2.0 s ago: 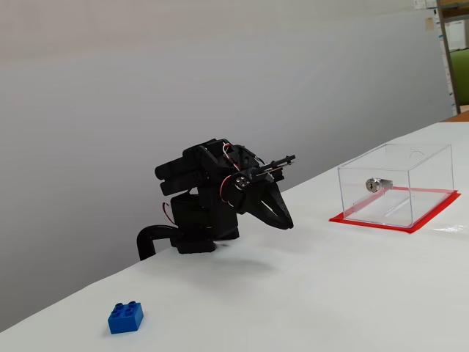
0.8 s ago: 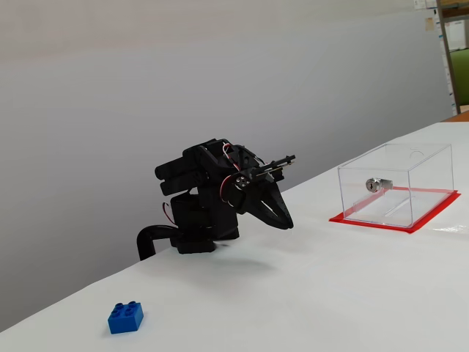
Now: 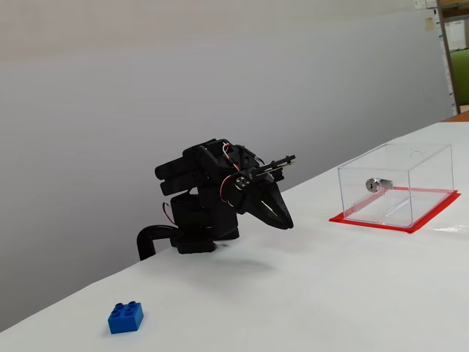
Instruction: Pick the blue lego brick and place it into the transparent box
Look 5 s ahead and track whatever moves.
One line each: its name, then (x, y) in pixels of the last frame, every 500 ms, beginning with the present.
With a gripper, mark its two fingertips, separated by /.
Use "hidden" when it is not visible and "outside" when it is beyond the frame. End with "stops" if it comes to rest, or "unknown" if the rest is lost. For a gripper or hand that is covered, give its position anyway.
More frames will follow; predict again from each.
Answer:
gripper: (287, 228)/(292, 226) (287, 228)/(292, 226) (287, 228)/(292, 226) (287, 228)/(292, 226) (279, 231)/(285, 230) (253, 237)/(259, 236) (227, 243)/(233, 242) (200, 248)/(205, 247) (169, 251)/(174, 252) (158, 254)/(163, 255) (161, 257)/(166, 258)

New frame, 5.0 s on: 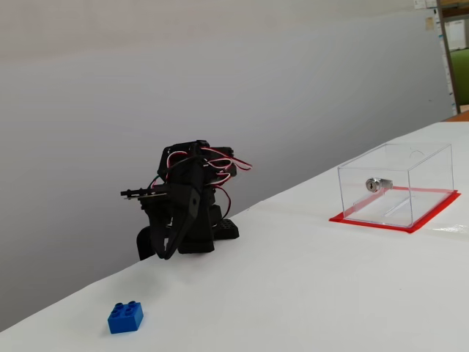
gripper: (161, 257)/(166, 258) (154, 243)/(161, 245) (128, 249)/(150, 250) (101, 256)/(139, 256) (79, 274)/(122, 275) (73, 285)/(128, 289) (82, 303)/(135, 306) (93, 315)/(141, 314) (100, 318)/(145, 315) (101, 318)/(147, 315) (103, 321)/(147, 318)

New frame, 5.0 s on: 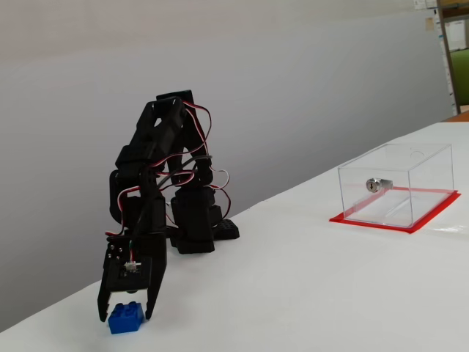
blue lego brick: (125, 318) (130, 316) (131, 315) (136, 272) (143, 217) (189, 170) (270, 146) (318, 132) (344, 126) (357, 131) (370, 120)
gripper: (103, 320)/(147, 318) (114, 322)/(147, 320) (116, 323)/(147, 320) (120, 280)/(153, 278) (125, 227)/(160, 226) (169, 180)/(205, 177) (258, 153)/(280, 146) (314, 139)/(323, 130) (348, 132)/(346, 124) (365, 136)/(357, 133) (378, 125)/(371, 124)

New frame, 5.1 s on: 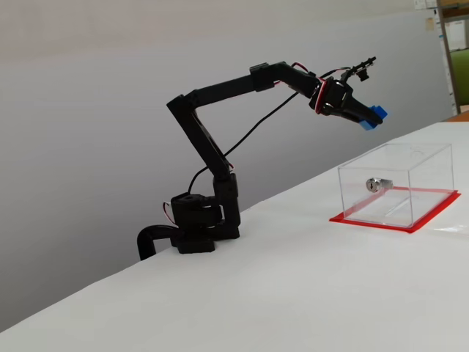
blue lego brick: (373, 118) (385, 120) (393, 138) (397, 165) (401, 193) (403, 204) stops
gripper: (381, 122)/(374, 122) (394, 124)/(386, 125) (400, 124)/(391, 126) (401, 124)/(389, 126) (403, 123)/(388, 126) (396, 126)/(386, 128) (381, 131)/(379, 132) (351, 137)/(352, 137) (322, 143)/(324, 143) (298, 154)/(302, 152) (295, 182)/(300, 180)

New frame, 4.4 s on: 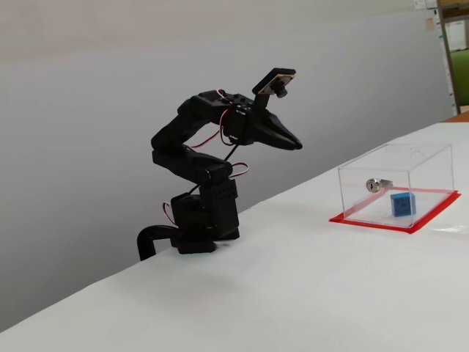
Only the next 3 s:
gripper: (298, 148)/(302, 147) (296, 176)/(300, 174) (293, 204)/(298, 202) (292, 220)/(296, 218) (291, 227)/(295, 224) stops

